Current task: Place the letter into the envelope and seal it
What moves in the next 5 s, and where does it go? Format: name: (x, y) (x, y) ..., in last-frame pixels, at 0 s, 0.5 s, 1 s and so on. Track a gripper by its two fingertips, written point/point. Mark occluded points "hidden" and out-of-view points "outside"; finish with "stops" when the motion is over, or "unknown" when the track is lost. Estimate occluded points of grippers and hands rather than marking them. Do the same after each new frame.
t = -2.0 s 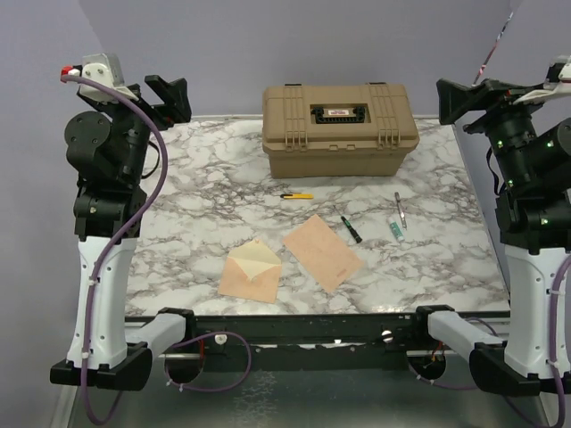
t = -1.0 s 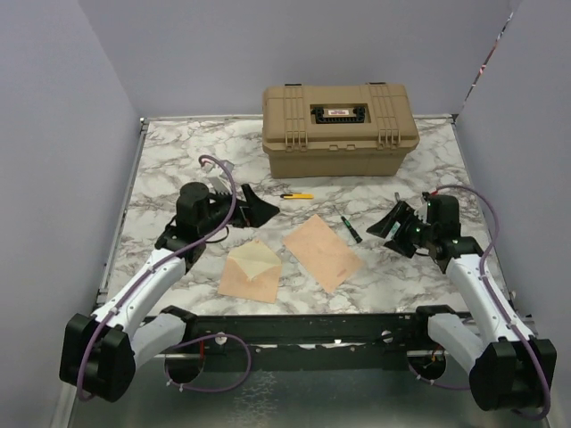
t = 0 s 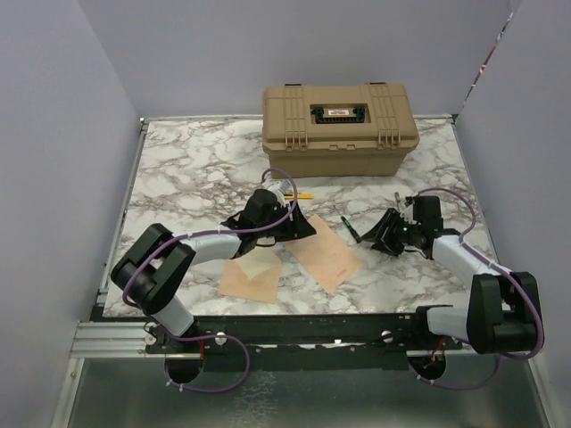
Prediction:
peach letter sheet: (322, 253) (322, 253) (319, 255) (319, 257) (319, 257) (316, 259) (312, 252) (311, 224) (312, 197) (312, 185) (306, 188)
robot's left gripper: (303, 233)/(315, 231) (302, 232)/(314, 230) (293, 234)/(305, 232) (291, 238)/(297, 236) (290, 244)/(293, 244) (290, 244)/(292, 244) (289, 245)/(291, 245) (279, 216)/(304, 214) (276, 202)/(297, 199) (290, 197)/(294, 196) (292, 196)/(292, 196)
robot's right gripper: (363, 238)/(372, 245) (360, 249)/(368, 256) (350, 256)/(356, 261) (344, 232)/(354, 237) (322, 230)/(334, 234) (309, 229)/(318, 232) (313, 243)/(314, 243) (318, 207)/(318, 207) (326, 177)/(326, 177) (330, 164)/(330, 164) (328, 165)/(328, 165)

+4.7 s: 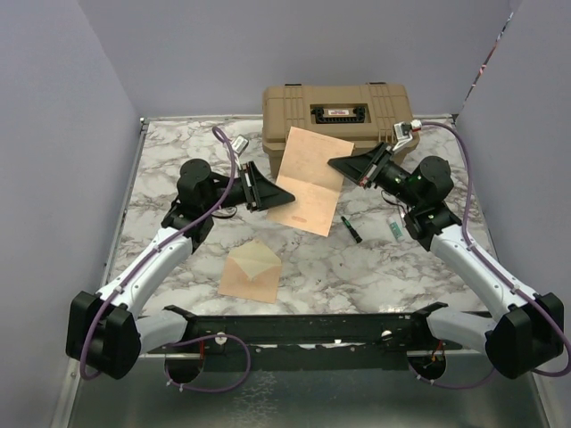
peach letter sheet: (310, 182) (304, 192) (298, 203) (295, 214) (293, 222) (293, 224) (295, 219) (297, 217) (297, 218) (298, 212) (300, 195)
robot's left gripper: (292, 197)/(294, 196) (293, 195)/(293, 195) (295, 195)/(295, 195) (297, 196)/(297, 196) (295, 206)/(295, 206) (293, 205)/(293, 205) (240, 204)/(257, 197) (269, 192)/(285, 197) (290, 211)/(295, 215) (293, 218)/(293, 218) (294, 192)/(294, 192)
robot's right gripper: (330, 161)/(330, 161) (323, 175)/(325, 174) (320, 199)/(319, 191) (319, 202)/(321, 195) (309, 220)/(309, 212) (306, 226)/(306, 226) (306, 215)/(306, 215) (301, 213)/(301, 213) (301, 210)/(301, 210) (303, 207)/(303, 204) (315, 201)/(320, 199)

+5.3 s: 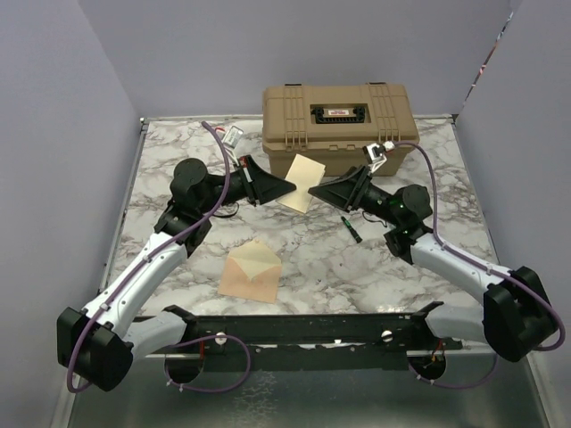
peach letter sheet: (302, 184) (302, 185) (310, 198) (325, 216) (327, 221) (325, 236) (318, 233) (314, 231) (309, 244) (303, 253) (295, 254)
peach envelope with cream flap: (251, 273) (251, 273) (251, 273) (251, 273) (258, 270) (283, 253) (288, 246) (289, 249) (286, 256) stops
robot's left gripper: (295, 184)/(295, 184) (295, 185)/(295, 185) (258, 218)/(281, 208) (231, 278)/(258, 265) (235, 278)/(262, 269) (265, 245)/(289, 242) (254, 241)/(278, 240) (251, 251)/(275, 248) (257, 254)/(276, 250) stops
robot's right gripper: (310, 189)/(308, 188) (303, 181)/(302, 181) (316, 192)/(316, 192) (327, 214)/(327, 214) (330, 217)/(330, 217) (326, 236)/(326, 236) (316, 225)/(316, 225) (312, 228)/(312, 228) (308, 246)/(308, 246) (303, 248)/(303, 248) (293, 251)/(293, 251)

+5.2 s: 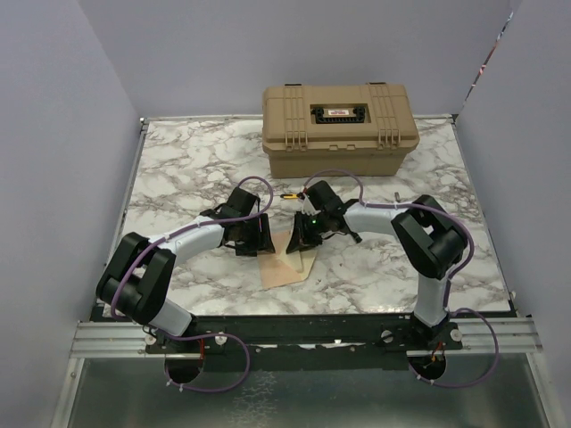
peach letter sheet: (291, 254) (304, 255) (305, 256) (303, 256) (302, 257) (298, 258) (298, 258) hidden hidden hidden hidden
peach envelope with cream flap: (286, 259) (300, 261) stops
robot's left gripper: (259, 254)/(275, 251) (260, 253)/(276, 250) (261, 253)/(276, 250) (262, 253)/(276, 250) (264, 254)/(276, 251) (267, 255)/(278, 253) (268, 255)/(278, 253) (254, 246)/(271, 242) (238, 229)/(264, 223) stops
robot's right gripper: (288, 252)/(289, 252) (292, 251)/(308, 253) (294, 248)/(316, 246) (305, 250)/(316, 249) (303, 249)/(314, 248) (296, 252)/(302, 252) (289, 252)/(296, 252) (325, 224)/(343, 225) (386, 226)/(408, 231) (387, 228)/(401, 232) (387, 223)/(391, 224)

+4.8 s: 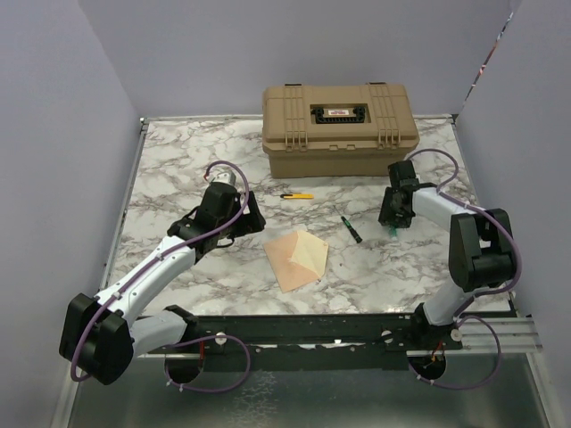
green glue stick: (393, 230) (377, 226) (338, 207) (323, 198) (321, 208) (319, 219) (316, 226) (315, 229) (309, 232) stops
clear glue stick cap: (394, 237) (375, 233) (339, 200) (325, 188) (325, 199) (324, 210) (321, 218) (321, 219) (340, 204) hidden hidden
robot's left gripper: (237, 226)/(264, 221) (245, 219)/(273, 215) (295, 206)/(313, 203) (321, 212)/(328, 210) (324, 219)/(325, 220) (319, 232)/(319, 233) (315, 238)/(316, 239) (314, 241)/(314, 242) (306, 244)/(307, 246) stops
robot's right gripper: (385, 223)/(396, 226) (377, 218)/(380, 219) (327, 197)/(329, 198) (322, 190)/(323, 192) (322, 195)/(327, 200) (321, 206)/(328, 210) (321, 216)/(324, 217) (322, 219)/(322, 219) (340, 200)/(341, 201) (371, 211)/(373, 211) (385, 228)/(388, 229)

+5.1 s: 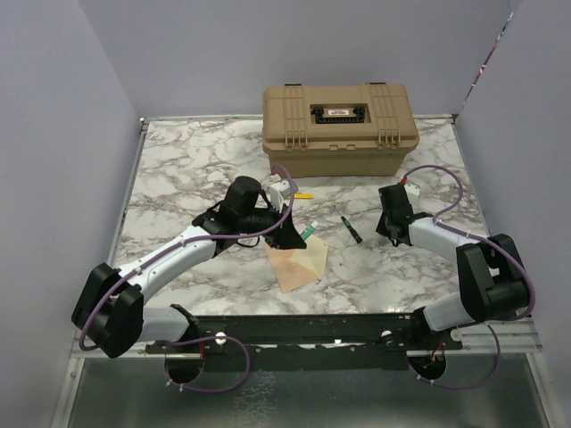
green glue stick: (308, 232) (310, 225) (315, 200) (316, 194) (315, 191) (315, 190) (315, 188) (314, 188) (310, 192) (310, 199) (310, 204)
robot's left gripper: (305, 244)/(306, 245) (307, 238)/(308, 238) (315, 214)/(316, 214) (323, 202)/(324, 202) (318, 203)/(319, 203) (318, 205)/(319, 205) (318, 201)/(319, 201) (309, 196)/(322, 199) (303, 182)/(316, 186) (311, 192)/(314, 192) (311, 195)/(311, 195)
robot's right gripper: (384, 228)/(388, 229) (380, 213)/(398, 220) (344, 191)/(352, 197) (315, 192)/(322, 198) (310, 193)/(314, 195) (307, 182)/(310, 184) (307, 188)/(308, 190) (307, 194)/(308, 193) (305, 197)/(306, 195) (305, 205)/(306, 204) (306, 216)/(313, 207)

